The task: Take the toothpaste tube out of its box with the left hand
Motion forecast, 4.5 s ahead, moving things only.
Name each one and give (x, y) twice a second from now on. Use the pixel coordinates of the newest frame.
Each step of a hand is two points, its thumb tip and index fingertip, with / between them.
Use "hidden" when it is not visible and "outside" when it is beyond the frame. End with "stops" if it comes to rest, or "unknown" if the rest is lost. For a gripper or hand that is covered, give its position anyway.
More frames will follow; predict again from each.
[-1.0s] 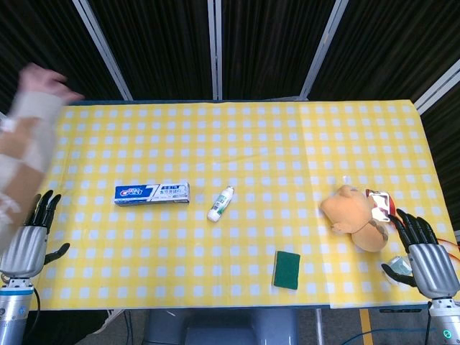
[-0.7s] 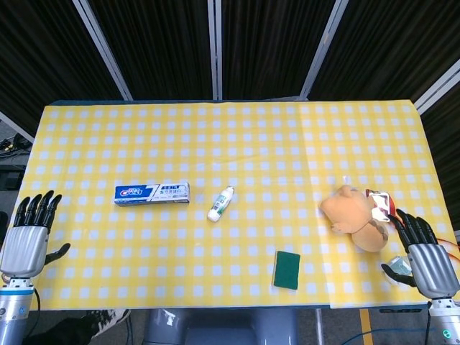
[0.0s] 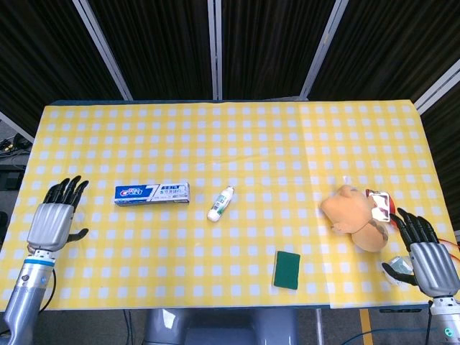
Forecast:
blue and white toothpaste box: (152, 194) (152, 194) (152, 194) (152, 197) (146, 192) (135, 169) (117, 133) (107, 121) (123, 167) (137, 218)
blue and white toothpaste tube: hidden hidden hidden hidden hidden hidden (178, 183) (174, 169) (134, 193) (143, 186)
left robot hand: (88, 230)/(88, 181) (118, 213)/(126, 171) (146, 209)/(155, 171) (155, 209)/(161, 180) (151, 204)/(155, 177) (137, 184)/(150, 154) (121, 159)/(148, 146) (114, 151)/(147, 148) (126, 188)/(147, 165) (129, 215)/(144, 176)
right robot hand: (382, 264)/(390, 214) (383, 264)/(392, 213) (387, 262)/(397, 211) (390, 260)/(402, 209) (389, 261)/(402, 210) (391, 260)/(403, 209) (391, 261)/(404, 209) (391, 261)/(404, 209) (390, 262)/(402, 210) (388, 262)/(400, 211)

